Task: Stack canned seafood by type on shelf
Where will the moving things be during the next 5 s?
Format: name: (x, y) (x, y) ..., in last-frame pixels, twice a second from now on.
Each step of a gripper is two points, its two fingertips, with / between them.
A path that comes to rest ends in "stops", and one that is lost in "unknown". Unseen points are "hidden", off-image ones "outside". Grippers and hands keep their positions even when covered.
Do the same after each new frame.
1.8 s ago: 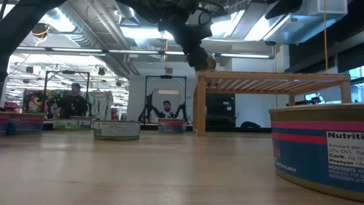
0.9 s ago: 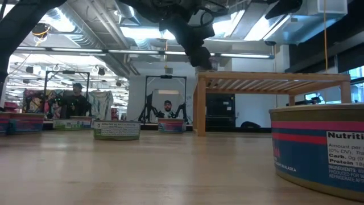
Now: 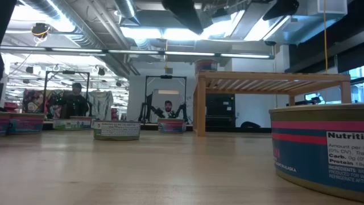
green and white tuna can: (117, 130) (117, 130) (117, 130) (133, 131) (160, 132) (176, 133) (177, 133) (181, 131) (188, 126) (189, 125) (197, 116)
robot's left gripper: (197, 35)/(198, 33) (151, 63)/(149, 61) (132, 90)/(132, 91) (120, 114)/(120, 118) (155, 126)/(157, 126) (181, 94)/(184, 93) (177, 105)/(178, 104) (170, 125)/(172, 126) (173, 132)/(177, 129) (174, 131)/(178, 127) (171, 114)/(173, 109)
robot's right gripper: (265, 2)/(263, 20) (258, 23)/(251, 44) (258, 36)/(247, 56) (264, 50)/(247, 68) (260, 78)/(242, 88) (247, 66)/(230, 76) (222, 74)/(205, 80) (204, 112)/(189, 104) (206, 137)/(190, 112) (200, 139)/(188, 116) (205, 119)/(200, 108)

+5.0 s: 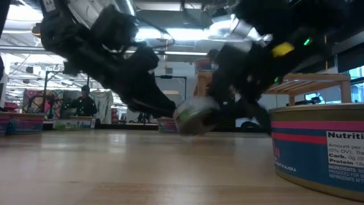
green and white tuna can: (197, 116) (215, 38) (217, 40) (221, 50) (239, 58) (261, 65) (275, 68) (283, 72) hidden hidden hidden
robot's left gripper: (171, 114)/(173, 109) (149, 106)/(153, 104) (148, 109)/(153, 107) (150, 107)/(155, 105) stops
robot's right gripper: (205, 119)/(200, 108) (220, 36)/(219, 29) (220, 45)/(221, 40) (221, 59)/(223, 54) (236, 60)/(237, 55) (264, 69)/(265, 64) (278, 73)/(281, 69) (285, 79)/(289, 74) (285, 84)/(290, 76) (281, 81)/(286, 75) (282, 79)/(287, 71)

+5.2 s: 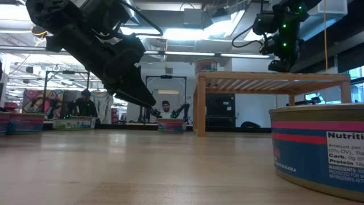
green and white tuna can: hidden hidden hidden hidden hidden hidden (284, 136) (245, 135) (209, 134) stops
robot's left gripper: (150, 106)/(155, 104) (150, 106)/(155, 104) (151, 105)/(155, 102) (154, 101)/(159, 98) (154, 101)/(159, 98) (154, 101)/(159, 98) (154, 101)/(159, 98) (157, 97)/(162, 92) (180, 94)/(186, 89) (204, 108)/(210, 106) (208, 120)/(212, 120)
robot's right gripper: (282, 79)/(288, 70) (282, 78)/(285, 70) (310, 73)/(304, 75) outside outside outside (302, 133)/(299, 133) (229, 127)/(227, 127) (206, 74)/(204, 75) (238, 69)/(234, 70) (231, 81)/(220, 84)

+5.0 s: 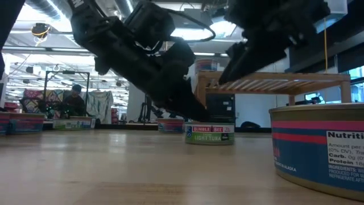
green and white tuna can: (209, 134) (214, 134) (214, 131) (213, 129) (213, 128) (213, 122) (233, 95) (251, 26) (266, 14) (273, 33) (281, 53)
robot's left gripper: (208, 120)/(212, 120) (210, 131)/(214, 132) (207, 136)/(212, 133) (206, 136)/(212, 130) (206, 135)/(211, 129) (207, 132)/(213, 124) (206, 108)/(211, 97) (183, 131)/(188, 127) (176, 135)/(181, 134) stops
robot's right gripper: (231, 81)/(220, 84) (239, 125)/(216, 115) (231, 136)/(215, 119) (232, 135)/(213, 113) (224, 143)/(208, 117) (219, 136)/(212, 124) (240, 94)/(233, 85) (253, 21)/(251, 17) (263, 14)/(267, 10) (268, 53)/(270, 49) (279, 69)/(282, 64)

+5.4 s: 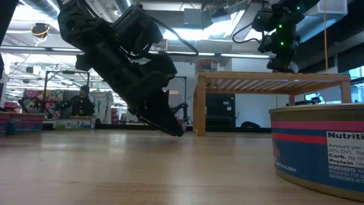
robot's left gripper: (177, 133)/(181, 134) (177, 133)/(181, 134) (177, 133)/(181, 134) (177, 133)/(181, 134) (177, 133)/(181, 134) (177, 133)/(181, 134) (177, 133)/(181, 134) (177, 133)/(181, 134) (177, 133)/(181, 134) (177, 133)/(183, 132) (222, 86)/(222, 77)
robot's right gripper: (282, 73)/(284, 67) (283, 75)/(286, 69) (282, 77)/(286, 69) (283, 77)/(286, 69) (281, 75)/(281, 66) (282, 75)/(282, 65) (285, 73)/(285, 63) (284, 74)/(284, 64) (267, 57)/(270, 51) (280, 47)/(269, 55) (304, 66)/(282, 75)

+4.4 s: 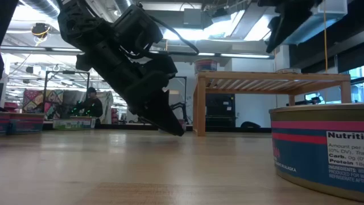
blue and pink salmon can: (334, 151) (334, 151) (305, 146) (275, 140) (245, 134) (221, 132) (215, 129) (213, 126) (211, 123) (210, 121) (215, 119)
robot's left gripper: (178, 133)/(182, 133) (209, 98)/(209, 91) (279, 80)/(284, 69) (297, 129)/(302, 123) (230, 125)/(232, 125) (219, 98)/(217, 96) (212, 119)/(213, 119) (202, 126)/(205, 123) (199, 127)/(205, 121) (199, 127)/(205, 121) (200, 122)/(206, 115)
robot's right gripper: (275, 46)/(268, 52) (303, 63)/(280, 73) (292, 65)/(273, 72) (291, 66)/(272, 72) (288, 66)/(270, 71) (266, 50)/(250, 55) (260, 88)/(234, 84) (243, 130)/(224, 112) (237, 128)/(221, 108) (222, 139)/(210, 116) (226, 133)/(216, 114)

